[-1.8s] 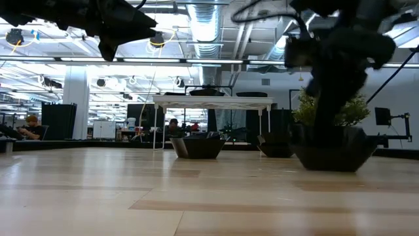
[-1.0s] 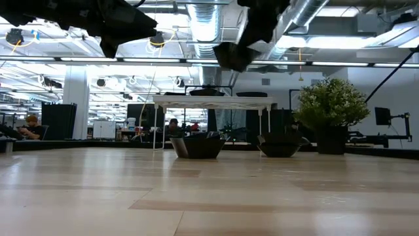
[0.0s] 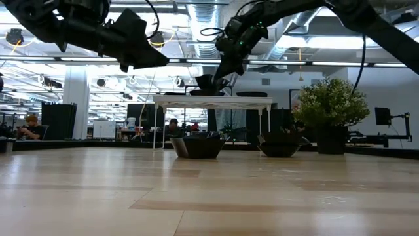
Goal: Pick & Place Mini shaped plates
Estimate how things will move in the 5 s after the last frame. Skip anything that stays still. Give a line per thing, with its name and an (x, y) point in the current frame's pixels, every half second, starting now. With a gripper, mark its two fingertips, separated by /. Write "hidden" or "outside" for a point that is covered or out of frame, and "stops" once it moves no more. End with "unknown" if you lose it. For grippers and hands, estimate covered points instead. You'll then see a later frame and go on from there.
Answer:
black hexagonal plate: (212, 83) (206, 87) (205, 89) stops
black hexagonal plate: (280, 143) (280, 143) (280, 143) (280, 143) (280, 143) (280, 143) (280, 143) (280, 143) (281, 142) (271, 123) (257, 102)
robot's right gripper: (216, 78)/(216, 78) (210, 76)/(211, 76) (213, 68)/(215, 70) (235, 25)/(234, 30) (272, 71)/(270, 73) (277, 111)/(273, 112) (281, 135)/(275, 133) (285, 137)/(281, 136) (286, 136)/(286, 136) (276, 112)/(276, 112) (268, 99)/(268, 99)

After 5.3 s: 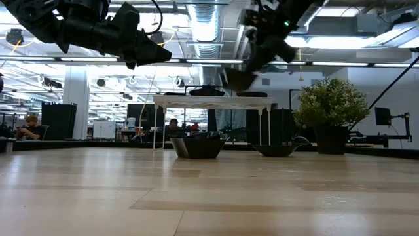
black hexagonal plate: (238, 80) (213, 73) (204, 83) (208, 85) (208, 90) stops
robot's right gripper: (245, 76)/(245, 76) (215, 70)/(215, 70) (204, 79)/(204, 79) (208, 80)/(208, 80) (208, 79)/(211, 75) (214, 42)/(216, 45) (251, 64)/(250, 68) (270, 110)/(266, 111) (280, 149)/(277, 147) stops

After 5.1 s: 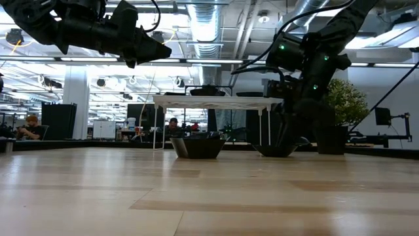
black rounded plate: (276, 151) (274, 150) (261, 113) (252, 89) (248, 78) (250, 81) (252, 85) (252, 92) stops
robot's right gripper: (279, 150)/(277, 149) (278, 149)/(277, 149) (264, 108)/(264, 108) (260, 88)/(260, 88) (254, 76)/(254, 76) (257, 82)/(257, 82) (256, 82)/(256, 82) (256, 83)/(255, 82) (252, 80)/(251, 78) (235, 76)/(233, 74) (228, 111)/(225, 108)

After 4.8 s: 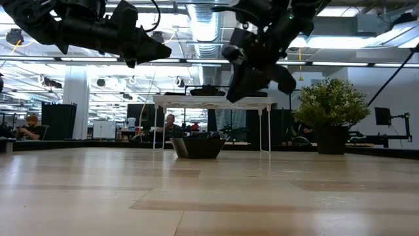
robot's right gripper: (230, 101)/(228, 99) (227, 112)/(223, 110) (229, 128)/(224, 125) (228, 133)/(220, 127) (224, 134)/(216, 128) (224, 133)/(216, 128) (222, 136)/(214, 130) (221, 135)/(213, 129) (218, 132)/(217, 132) (218, 132)/(217, 132) (220, 134)/(212, 128)

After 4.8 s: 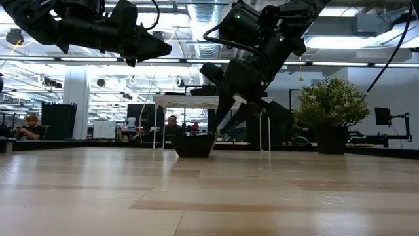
black angular plate: (193, 146) (193, 146) (193, 146) (193, 146) (193, 146) (193, 146) (193, 146) (192, 146) (190, 146) (188, 146) (178, 146)
robot's right gripper: (221, 134)/(214, 129) (218, 133)/(211, 127) (218, 133)/(211, 127) (238, 125)/(232, 120) (223, 125)/(217, 119) (220, 133)/(214, 126) (220, 135)/(214, 128) (218, 134)/(211, 127) (218, 133)/(211, 127) (218, 134)/(211, 127) (215, 139)/(208, 133)

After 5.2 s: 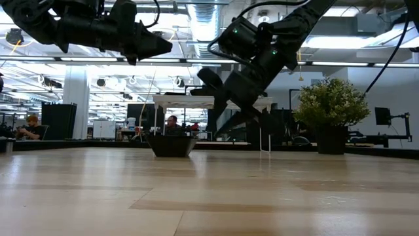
black angular plate: (172, 146) (172, 146) (172, 146) (172, 146) (172, 146) (172, 146) (172, 146) (172, 146) (172, 146) (173, 142) (175, 137)
robot's left gripper: (170, 55)/(171, 52) (166, 73)/(167, 71) (128, 70)/(124, 66) (116, 80)/(112, 76) (117, 78)/(112, 74) (117, 76)/(113, 72) (117, 75)/(113, 71) stops
robot's right gripper: (213, 137)/(207, 131) (207, 131)/(200, 124) (215, 134)/(208, 128) (211, 121)/(206, 116) (194, 106)/(192, 101) (176, 121)/(174, 117) (187, 124)/(184, 120) (186, 126)/(183, 121) (189, 133)/(186, 129) (187, 131)/(184, 127) (184, 137)/(180, 133)

